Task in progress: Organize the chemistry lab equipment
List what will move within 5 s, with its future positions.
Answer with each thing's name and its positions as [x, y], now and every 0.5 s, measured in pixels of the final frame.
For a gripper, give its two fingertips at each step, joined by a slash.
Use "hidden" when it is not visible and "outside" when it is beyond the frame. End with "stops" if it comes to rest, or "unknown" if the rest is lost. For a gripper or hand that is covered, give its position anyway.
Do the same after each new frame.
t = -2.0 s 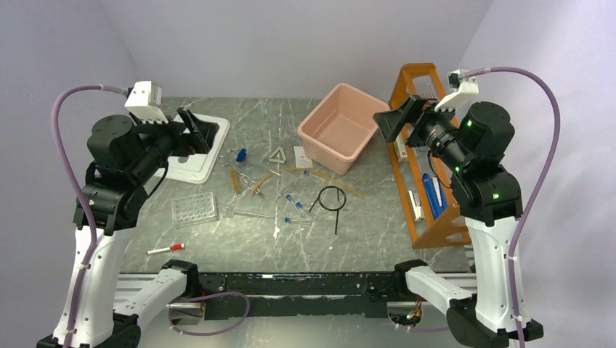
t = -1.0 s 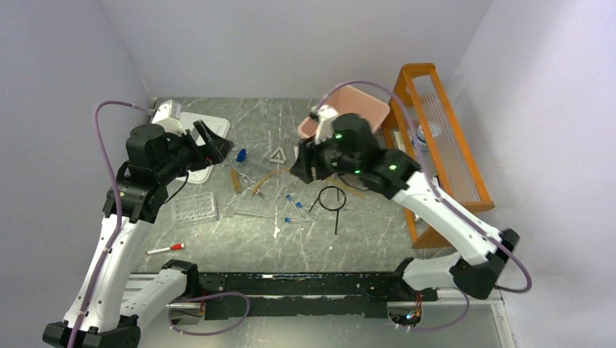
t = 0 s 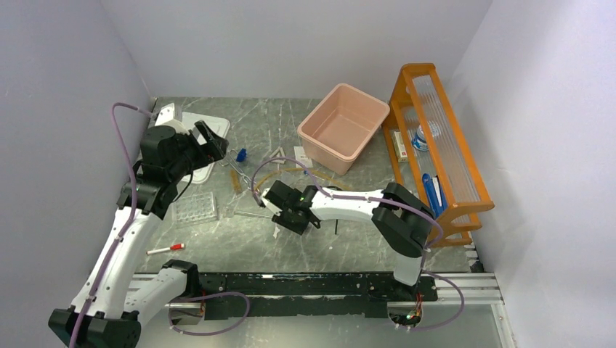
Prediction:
robot's left gripper: [203, 149]/[226, 141] [204, 148]/[227, 139] [216, 171]/[237, 159] [243, 202]/[257, 190] [255, 202]/[261, 198] [258, 202]/[258, 201] [213, 176]/[215, 176] [200, 185]/[201, 185] [201, 190]/[202, 190] [205, 183]/[206, 183] [205, 180]/[207, 179]
robot's right gripper: [297, 228]/[301, 219] [297, 227]/[299, 222] [292, 222]/[294, 220] [270, 207]/[272, 205] [264, 206]/[265, 204] [260, 213]/[269, 199] [263, 196]/[279, 183] [264, 198]/[281, 188] [265, 196]/[282, 187] [268, 192]/[285, 183] [271, 188]/[288, 180]

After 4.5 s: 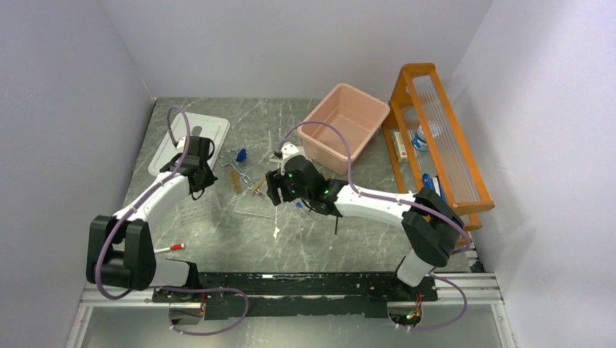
blue-capped test tube: [306, 211] [306, 211] [306, 211] [306, 211] [306, 211] [306, 211] [306, 211] [306, 211] hidden hidden [280, 178]
robot's left gripper: [205, 183]/[206, 182] [204, 181]/[208, 179] [199, 181]/[215, 173] [207, 178]/[218, 174] [202, 165]/[215, 161] [217, 145]/[234, 141] [226, 142]/[242, 140] [229, 143]/[244, 141] [228, 146]/[246, 142] [228, 146]/[247, 143] [248, 156]/[264, 151]
robot's right gripper: [268, 192]/[285, 183] [271, 188]/[288, 180] [272, 187]/[289, 179] [272, 187]/[289, 179] [275, 187]/[291, 180] [295, 194]/[301, 190] [305, 205]/[310, 201] [310, 208]/[319, 202] [306, 212]/[312, 208] [307, 210]/[309, 209] [294, 191]/[295, 190]

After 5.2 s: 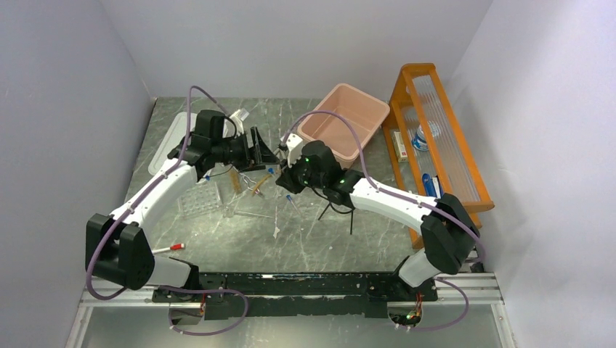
blue-capped test tube: [278, 178] [276, 177] [271, 176] hidden hidden hidden hidden hidden hidden hidden [210, 187]
robot's left gripper: [266, 166]/[279, 161] [268, 172]/[275, 168] [269, 173]/[270, 172] [226, 169]/[229, 168] [205, 182]/[208, 181] [210, 179]/[213, 178] [206, 181]/[209, 180] [208, 181]/[210, 180] [208, 183]/[210, 182] [202, 188]/[213, 183] [197, 172]/[216, 164]
robot's right gripper: [278, 181]/[279, 179] [274, 180]/[275, 179] [270, 183]/[275, 175] [269, 186]/[280, 174] stops

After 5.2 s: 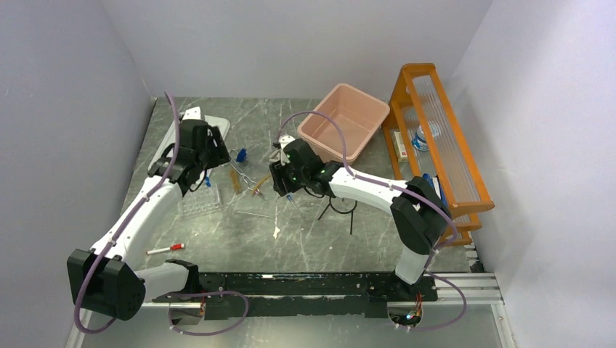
blue-capped test tube: [295, 206] hidden hidden hidden [273, 186] [273, 192] [273, 197] [268, 198] hidden hidden hidden
robot's left gripper: [207, 157]/[226, 152] [214, 153]/[240, 149] [217, 166]/[242, 162] [223, 178]/[245, 171] [248, 185]/[261, 176] [258, 188]/[264, 182] [265, 196]/[269, 192] [265, 196]/[266, 196] [219, 188]/[219, 188] [207, 186]/[208, 186] [211, 188]/[211, 188]
robot's right gripper: [275, 188]/[288, 181] [295, 207]/[306, 201] [295, 210]/[299, 208] [292, 211]/[294, 210] [276, 192]/[277, 190] [274, 199]/[275, 197] [275, 204]/[276, 201] [272, 211]/[281, 195] [277, 210]/[289, 196] [273, 215]/[287, 205] [268, 214]/[282, 206]

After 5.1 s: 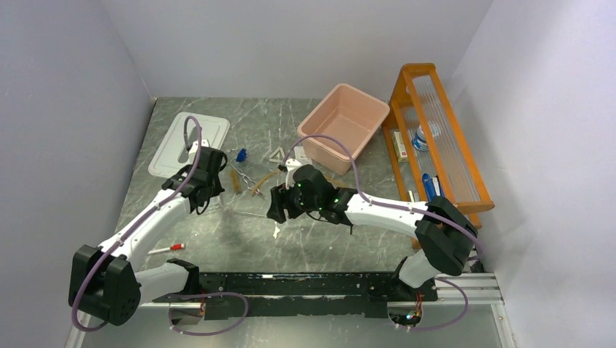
robot's left gripper: [211, 188]/[212, 187] [212, 190]/[213, 189] [210, 192]/[216, 190] [207, 191]/[217, 188] [205, 189]/[218, 185] [205, 191]/[214, 189] [202, 192]/[215, 188] [190, 161]/[213, 154] [209, 157]/[230, 152] stops
robot's right gripper: [268, 214]/[281, 206] [266, 214]/[280, 206] [266, 216]/[279, 208] [265, 217]/[278, 208] [265, 217]/[278, 208] [265, 217]/[278, 208] [265, 217]/[278, 208] [287, 178]/[295, 174] [306, 177]/[314, 171] [311, 180]/[318, 174] [306, 184]/[311, 180]

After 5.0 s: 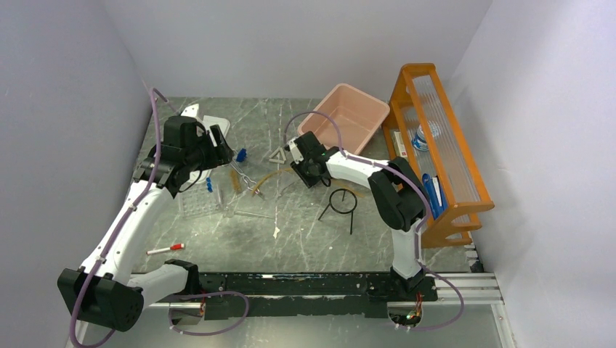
blue-capped test tube: hidden hidden [301, 174] [283, 186] [281, 189] [280, 190] [274, 190] hidden hidden hidden hidden
robot's left gripper: [213, 157]/[232, 153] [211, 156]/[232, 151] [237, 163]/[256, 157] [273, 181]/[284, 174] [275, 184]/[280, 181] [277, 187]/[279, 185] [266, 188]/[267, 188] [215, 186]/[217, 185] [210, 190]/[211, 190] stops
robot's right gripper: [306, 184]/[311, 180] [308, 183]/[310, 181] [303, 170]/[305, 168] [281, 191]/[283, 189] [282, 192]/[284, 190] [282, 193]/[284, 191] [279, 198]/[288, 186] [280, 200]/[291, 189] stops

